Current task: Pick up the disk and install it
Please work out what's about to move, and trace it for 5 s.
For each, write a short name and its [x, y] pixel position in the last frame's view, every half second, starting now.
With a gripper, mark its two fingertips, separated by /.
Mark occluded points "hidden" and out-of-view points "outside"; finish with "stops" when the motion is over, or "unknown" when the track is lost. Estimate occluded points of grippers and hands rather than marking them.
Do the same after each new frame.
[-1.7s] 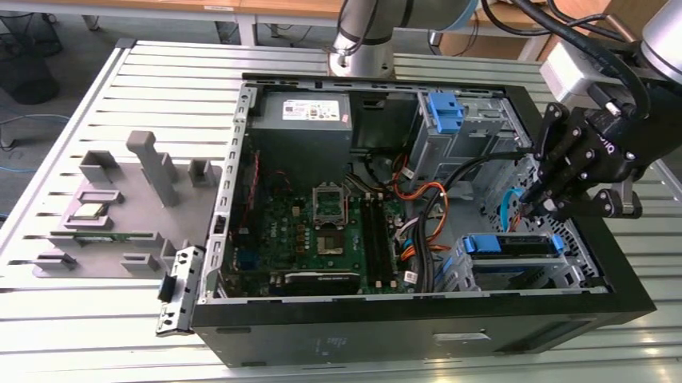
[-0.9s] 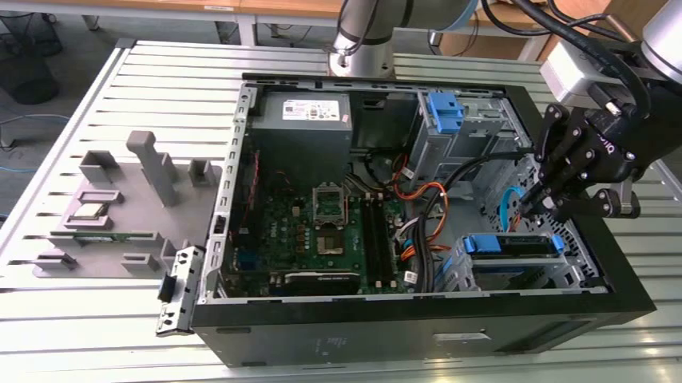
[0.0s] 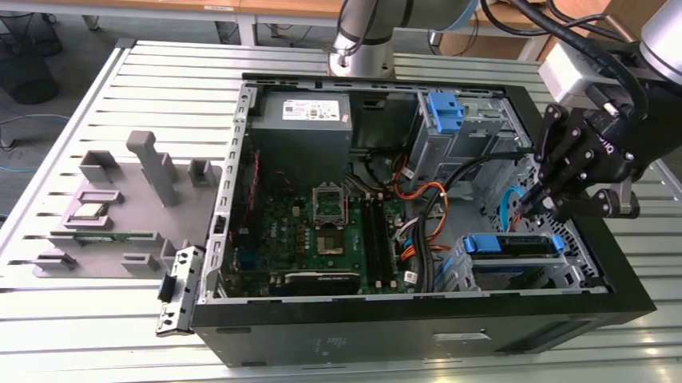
gripper: [535, 201]/[537, 206] [536, 203]/[539, 208] [535, 205]/[538, 210] [534, 208]/[536, 213] [533, 208]/[536, 213] [533, 209]/[536, 214] [535, 214]/[537, 219] stops

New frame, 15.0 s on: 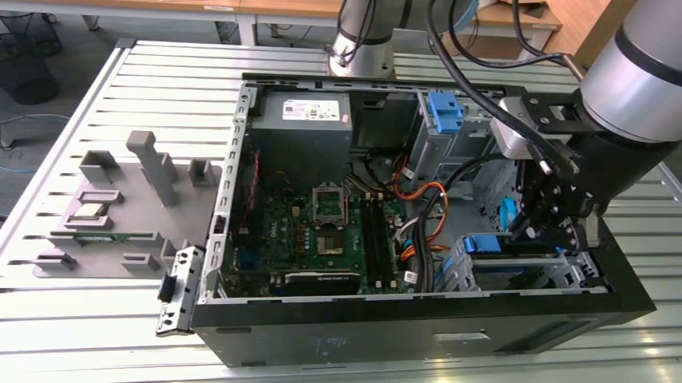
gripper: [525, 230]/[527, 235] [524, 231]/[526, 236] [524, 231]/[526, 236] [522, 225]/[528, 241] [523, 223]/[530, 239] [528, 217]/[535, 233] [529, 216]/[536, 232] [521, 216]/[528, 233] [521, 216]/[528, 233] [528, 216]/[535, 232] [533, 216]/[540, 232]

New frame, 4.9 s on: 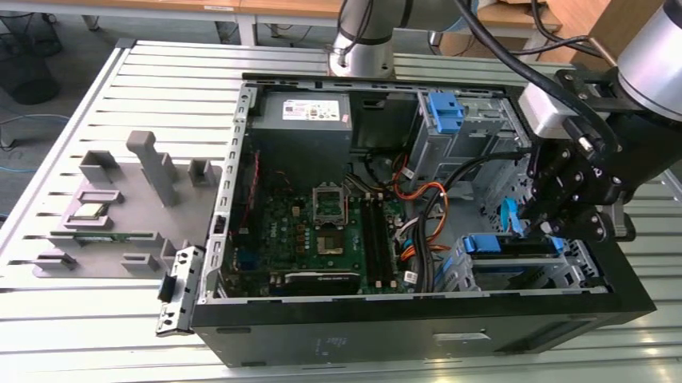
gripper: [533, 216]/[540, 232] [534, 215]/[541, 231] [536, 213]/[543, 229] [537, 212]/[544, 228] [537, 211]/[544, 228] [540, 211]/[548, 228] [545, 211]/[553, 227] [545, 211]/[553, 227] [548, 208]/[555, 225] stops

